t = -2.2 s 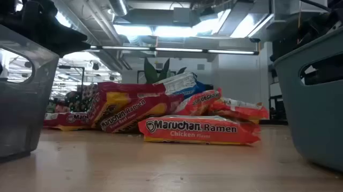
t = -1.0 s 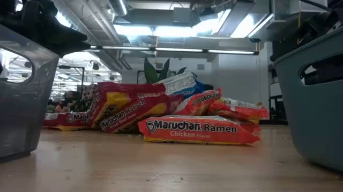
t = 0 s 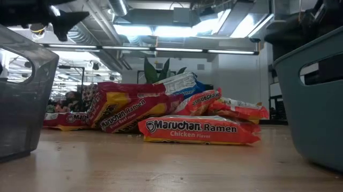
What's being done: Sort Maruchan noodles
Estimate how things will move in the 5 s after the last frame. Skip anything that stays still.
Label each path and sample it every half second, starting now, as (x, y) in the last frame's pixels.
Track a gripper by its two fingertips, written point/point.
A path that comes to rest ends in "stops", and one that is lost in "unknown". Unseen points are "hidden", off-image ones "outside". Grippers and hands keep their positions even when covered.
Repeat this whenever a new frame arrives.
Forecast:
blue ramen packet: (180, 89) (180, 89) (178, 88) (176, 87) (174, 86) (174, 87) (176, 90) (177, 91) (183, 83) (210, 39) (237, 5)
dark red beef ramen packet: (123, 103) (123, 103) (123, 103) (123, 103) (123, 103) (123, 103) (123, 103) (122, 103) (120, 104) (117, 104) (114, 105)
robot's left gripper: (91, 18)/(85, 2) (104, 36)/(103, 19) (143, 53)/(147, 39) (149, 84)/(154, 73) (147, 107)/(154, 100) (147, 107)/(154, 101) (148, 107)/(155, 100) (149, 105)/(156, 98) (149, 103)/(157, 95) (151, 54)/(155, 40) (149, 32)/(152, 16)
robot's right gripper: (264, 39)/(263, 39) (243, 32)/(244, 43) (197, 62)/(206, 69) (191, 65)/(199, 73) (184, 69)/(192, 78) (179, 64)/(188, 73) (172, 77)/(183, 85) (172, 83)/(182, 91) (174, 89)/(176, 91) (183, 48)/(184, 50) outside

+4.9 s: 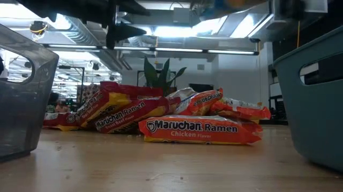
blue ramen packet: (232, 4) (258, 10) (274, 13) hidden hidden hidden hidden hidden hidden hidden hidden
teal plastic basket: (315, 99) (315, 99) (315, 99) (315, 99) (308, 98) (305, 98) stops
robot's left gripper: (148, 35)/(152, 19) (148, 27)/(150, 10) (148, 28)/(150, 11) (147, 21)/(148, 0) (146, 19)/outside (145, 24)/(145, 2) (117, 79)/(120, 69) (99, 99)/(100, 94) (94, 115)/(94, 109) (99, 114)/(97, 110) (101, 124)/(100, 119)
robot's right gripper: outside outside outside outside outside outside outside outside (154, 0)/(159, 19) (142, 16)/(149, 29) (144, 24)/(150, 32)

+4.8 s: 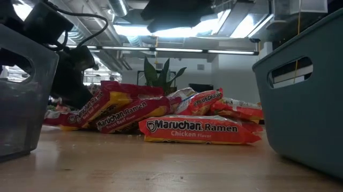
dark red beef ramen packet: (115, 104) (116, 104) (117, 104) (117, 104) (116, 104) (115, 104) (114, 96) (97, 45) (31, 12) hidden (4, 13)
robot's left gripper: (102, 120)/(100, 116) (101, 124)/(100, 120) (99, 126)/(98, 122) (99, 126)/(98, 122) (99, 126)/(98, 122) (99, 125)/(98, 120) (100, 116)/(98, 107) (105, 60)/(101, 41) outside outside outside
robot's right gripper: (142, 18)/(149, 30) (142, 58)/(141, 51) (127, 81)/(123, 62) (127, 102)/(119, 80) (118, 102)/(114, 81) (120, 108)/(116, 91) (126, 99)/(125, 91) (99, 31)/(101, 24) outside outside outside

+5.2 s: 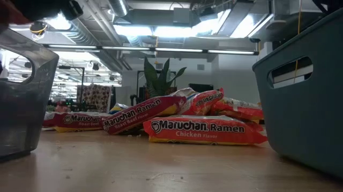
robot's left gripper: outside outside outside (77, 59)/(72, 38) (54, 67)/(46, 46) (41, 80)/(29, 57) (4, 79)/outside outside outside outside outside
robot's right gripper: outside outside outside outside outside outside (10, 12)/(10, 12) (17, 25)/(17, 25) (26, 34)/(26, 34) (19, 35)/(19, 35) (20, 52)/(20, 52)

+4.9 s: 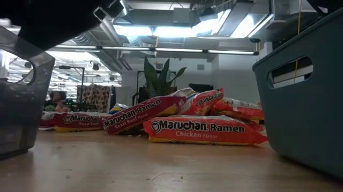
dark red beef ramen packet: hidden hidden (12, 109) (18, 107) (19, 100) (14, 103) (12, 105) (6, 109) (5, 111) (7, 118) (12, 122)
translucent gray plastic bin: (23, 94) (25, 93) (33, 90) (39, 91) (48, 93) (51, 95) (52, 96) (48, 92) stops
robot's right gripper: (20, 52)/(20, 52) (26, 56)/(26, 56) (41, 66)/(41, 66) (47, 79)/(47, 79) (57, 89)/(57, 89) (64, 91)/(64, 91) stops

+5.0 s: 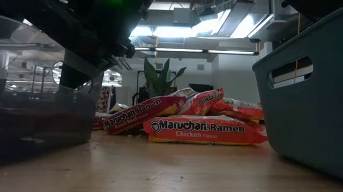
dark red beef ramen packet: (12, 122) (14, 122) (25, 119) (39, 116) (43, 115) stops
robot's left gripper: outside outside (13, 64)/(13, 55) (22, 63)/(23, 55) (46, 48)/(42, 41) (52, 88)/(49, 83) (83, 70)/(78, 59) (106, 75)/(101, 64) (115, 93)/(110, 83) (119, 119)/(115, 111) (121, 125)/(119, 119)
robot's right gripper: (66, 92)/(66, 92) (64, 93)/(64, 93) (46, 88)/(46, 88) (32, 72)/(32, 72) (78, 11)/(81, 13) (104, 41)/(114, 41) (175, 60)/(171, 58) (214, 10)/(209, 13) (191, 40)/(186, 41) (188, 85)/(173, 73) (187, 90)/(172, 77)

